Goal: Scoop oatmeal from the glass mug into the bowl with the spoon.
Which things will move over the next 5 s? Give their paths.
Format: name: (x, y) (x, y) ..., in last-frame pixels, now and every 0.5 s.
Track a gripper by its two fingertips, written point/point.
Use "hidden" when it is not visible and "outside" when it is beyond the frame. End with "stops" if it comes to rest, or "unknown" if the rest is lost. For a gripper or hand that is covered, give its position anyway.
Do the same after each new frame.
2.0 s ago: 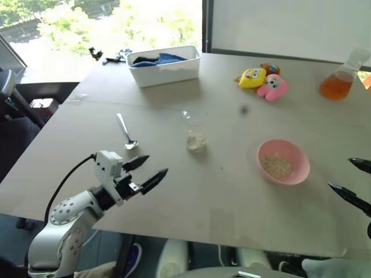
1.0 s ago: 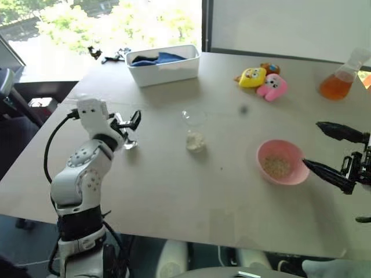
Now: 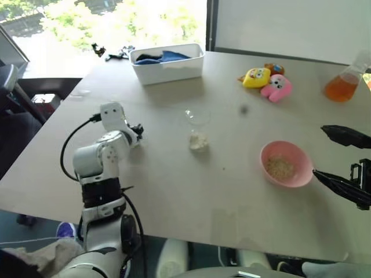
metal spoon: (127, 133) (128, 130) (160, 99) (202, 75) (225, 57) (227, 64) (228, 69) (261, 65) (294, 62) (297, 63) (268, 67)
glass mug: (195, 130) (195, 130) (195, 130) (195, 130) (195, 130) (195, 130) (195, 130) (195, 130) (195, 130) (202, 120) (213, 100)
spoonful of oatmeal: (197, 141) (197, 141) (197, 141) (197, 141) (197, 141) (197, 141) (197, 141) (197, 141) (197, 141) (201, 132) (211, 114)
left gripper: (127, 126)/(140, 125) (127, 133)/(131, 132) (158, 104)/(162, 105) (197, 80)/(200, 83) (218, 61)/(221, 66) (220, 68)/(223, 72) (221, 72)/(224, 76) (203, 86)/(210, 94) (186, 100)/(195, 112) (187, 98)/(194, 108) (200, 81)/(203, 86)
right gripper: (312, 170)/(321, 127) (311, 154)/(328, 119) (289, 104)/(309, 83) (262, 67)/(272, 55) (243, 46)/(249, 43) (239, 45)/(245, 43) (236, 45)/(241, 43) (277, 43)/(282, 42) (318, 42)/(323, 41) (321, 42)/(326, 41) (284, 43)/(289, 41)

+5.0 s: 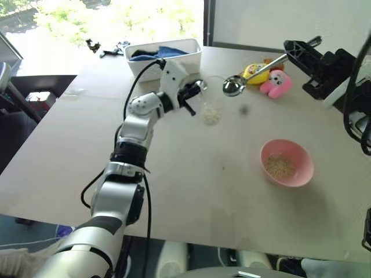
metal spoon: (268, 67) (246, 86) (234, 95) (239, 87) (252, 90) (272, 96) (292, 106) (311, 115) (322, 125) (330, 144) (322, 147)
glass mug: (213, 100) (221, 102) (222, 102) (223, 103) (228, 105) (246, 109) (252, 115) (259, 122) (260, 126) (261, 127) (253, 121)
spoonful of oatmeal: (211, 114) (216, 114) (216, 113) (216, 110) (222, 107) (242, 106) (257, 114) (272, 123) (283, 127) (292, 145) (284, 163)
left gripper: (200, 81)/(203, 86) (210, 81)/(213, 85) (214, 78)/(217, 82) (214, 78)/(217, 82) (221, 81)/(223, 85) (238, 84)/(241, 88) (248, 91)/(250, 95) (257, 98)/(259, 102) (257, 100)/(259, 104) (260, 99)/(262, 103) (254, 94)/(255, 98)
right gripper: (284, 43)/(289, 41) (249, 68)/(253, 65) (229, 85)/(233, 82) (241, 73)/(245, 71) (265, 73)/(269, 71) (297, 78)/(302, 76) (316, 90)/(321, 88) (334, 102)/(339, 100) (350, 112)/(354, 110) (362, 133)/(365, 130) (325, 134)/(329, 130)

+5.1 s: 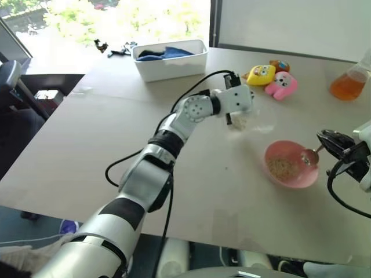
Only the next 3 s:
metal spoon: (321, 148) (318, 85) (266, 91) (221, 100) (189, 107) (182, 118) (181, 118)
glass mug: (252, 119) (246, 112) (238, 104) (214, 104) (186, 111) (178, 122) (177, 122)
left gripper: (252, 93)/(253, 97) (238, 90)/(240, 94) (225, 82)/(227, 86) (196, 91)/(201, 94) (168, 102)/(172, 105) (150, 110)/(166, 117) (143, 133)/(164, 145)
right gripper: (317, 134)/(322, 130) (348, 63)/(353, 61) (285, 76)/(295, 71) (263, 112)/(292, 93) (277, 187)/(304, 158) (271, 196)/(294, 164) (305, 205)/(329, 181)

